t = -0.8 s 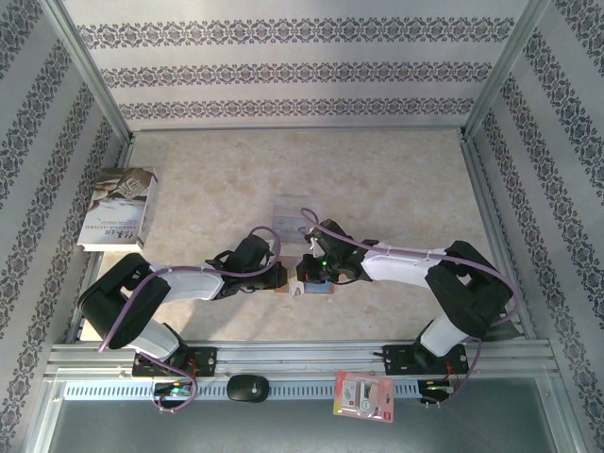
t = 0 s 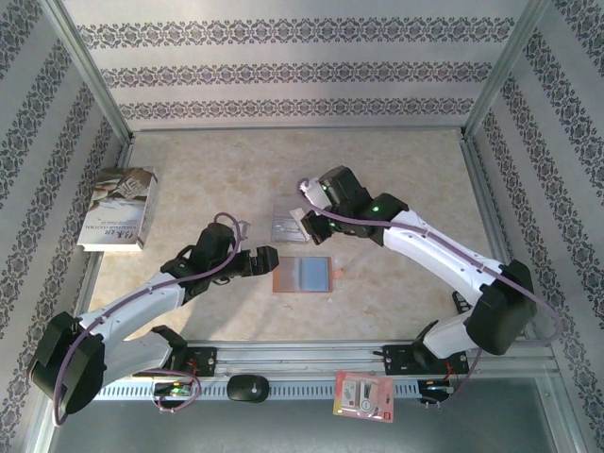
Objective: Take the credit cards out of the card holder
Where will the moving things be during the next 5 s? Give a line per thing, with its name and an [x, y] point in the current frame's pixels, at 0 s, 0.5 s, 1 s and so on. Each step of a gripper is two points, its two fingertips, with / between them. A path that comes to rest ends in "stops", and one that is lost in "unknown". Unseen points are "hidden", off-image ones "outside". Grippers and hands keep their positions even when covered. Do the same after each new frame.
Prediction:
robot's left gripper: [251, 261]/[277, 258] [237, 267]/[265, 264] [230, 270]/[259, 266] [228, 272]/[258, 267] [227, 271]/[257, 266] [228, 272]/[257, 266] [226, 261]/[255, 255] [208, 224]/[240, 217] [166, 213]/[200, 209] [177, 209]/[210, 211] [174, 205]/[206, 205]
robot's right gripper: [306, 223]/[306, 223] [293, 210]/[293, 210] [292, 214]/[292, 214] [291, 220]/[291, 220] [291, 225]/[291, 224] [286, 224]/[287, 217] [280, 191]/[287, 180] [325, 199]/[355, 194] [366, 193]/[401, 199] [391, 204]/[427, 212] [416, 201]/[450, 214]

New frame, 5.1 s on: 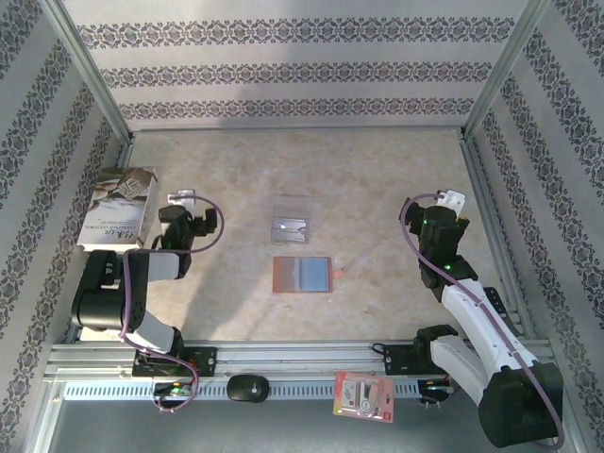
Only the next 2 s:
robot's right gripper: [415, 201]/[450, 214] [409, 210]/[443, 217] [399, 203]/[432, 207] stops

